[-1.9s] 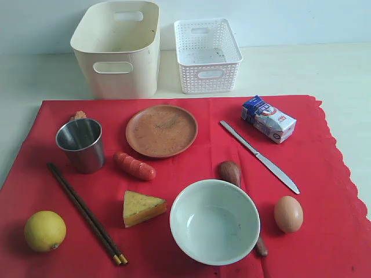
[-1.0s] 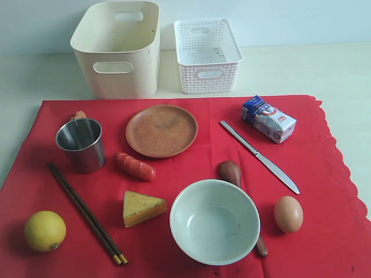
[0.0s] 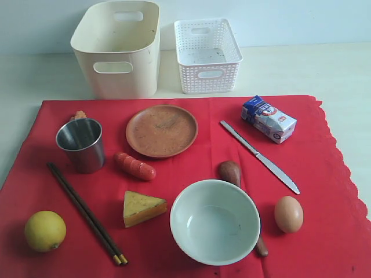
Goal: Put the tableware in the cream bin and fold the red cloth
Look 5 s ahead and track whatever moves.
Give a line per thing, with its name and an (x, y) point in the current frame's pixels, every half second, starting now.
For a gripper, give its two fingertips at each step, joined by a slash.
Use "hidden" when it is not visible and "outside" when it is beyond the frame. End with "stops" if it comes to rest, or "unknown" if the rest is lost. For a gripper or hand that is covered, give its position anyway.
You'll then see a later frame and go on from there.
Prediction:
brown egg: (289, 214) (289, 214) (289, 214) (289, 210) (291, 211) (286, 199) (278, 184) (243, 96) (213, 40) (204, 57) (199, 54)
robot's right gripper: outside (343, 130)/(343, 130) (279, 188)/(305, 184) (273, 204)/(299, 200) (271, 205)/(296, 201) (270, 202)/(295, 198) (256, 178)/(280, 174) (220, 85)/(243, 83) (195, 29)/(215, 26) (190, 48)/(208, 45) (185, 49)/(210, 44)

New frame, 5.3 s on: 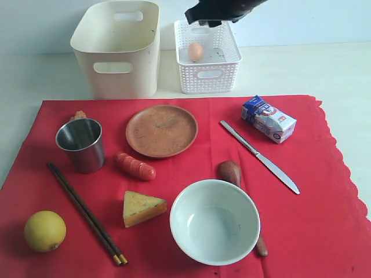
red sausage: (134, 166) (134, 166) (134, 166) (134, 166) (134, 166) (134, 166) (134, 167) (134, 168) (133, 167) (139, 156) (168, 115)
robot's right gripper: (199, 21)/(219, 13) (238, 28)/(239, 27) (184, 70)/(184, 70) (121, 147)/(132, 132) (117, 172)/(135, 146) (105, 172)/(123, 147) (117, 185)/(132, 160) (121, 182)/(132, 163) (123, 180)/(132, 164) (127, 170)/(136, 154) (161, 131)/(170, 116)

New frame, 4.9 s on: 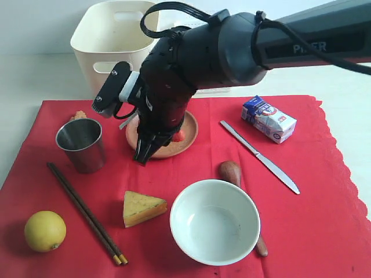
red sausage: (164, 126) (184, 72) (199, 30) (195, 43) (188, 61) (190, 61) (190, 61) (190, 61) hidden hidden hidden
robot's right gripper: (153, 141)/(162, 125) (190, 82)/(204, 73) (183, 26)/(199, 22) (187, 39)/(201, 38) (185, 48)/(209, 46) (223, 31)/(255, 25) (237, 64)/(261, 57) (202, 80)/(214, 76) (136, 97)/(148, 90) (121, 137)/(133, 130) (111, 173)/(127, 160)

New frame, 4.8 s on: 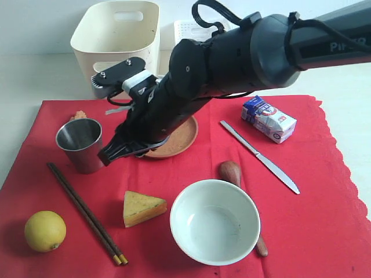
robot's right gripper: (120, 153)/(135, 143) (80, 204)/(98, 186) (19, 251)/(56, 201) (31, 261)/(61, 214) (35, 253)/(57, 218) (28, 240)/(50, 204) (58, 146)/(84, 117) (139, 66)/(164, 50) (179, 43)/(203, 33) (190, 48)/(213, 42) (189, 51)/(211, 45)

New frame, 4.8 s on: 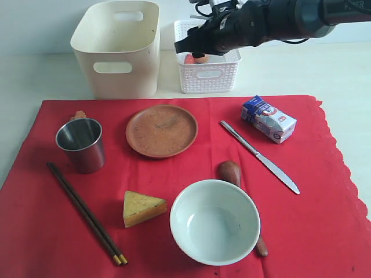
red sausage: (190, 61) (193, 62) (196, 63) stops
robot's right gripper: (188, 47)/(211, 41) (191, 46)/(214, 41) (184, 29)/(215, 22) (189, 19)/(222, 12) (213, 8)/(234, 3) (227, 35)/(232, 34) (199, 61)/(199, 61) (154, 85)/(154, 85) (202, 95)/(203, 95) (251, 93)/(251, 93) (273, 106)/(284, 100)

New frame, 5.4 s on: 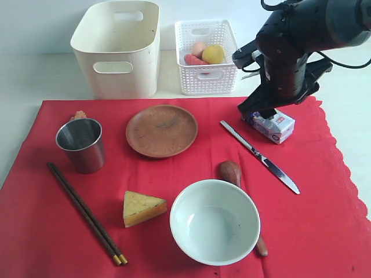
blue and white milk carton: (268, 121) (268, 120) (270, 114) (272, 107) (271, 107) (266, 119) (264, 124) (265, 121) (237, 41) (213, 30) (210, 53)
robot's right gripper: (267, 116)/(296, 101) (254, 110)/(281, 95) (257, 117)/(277, 109) (264, 111)/(280, 105) (260, 95)/(275, 92) (257, 117)/(269, 115) (244, 118)/(275, 116) (247, 117)/(270, 114) (221, 30)/(244, 32) (202, 28)/(222, 29) (198, 17)/(229, 18)

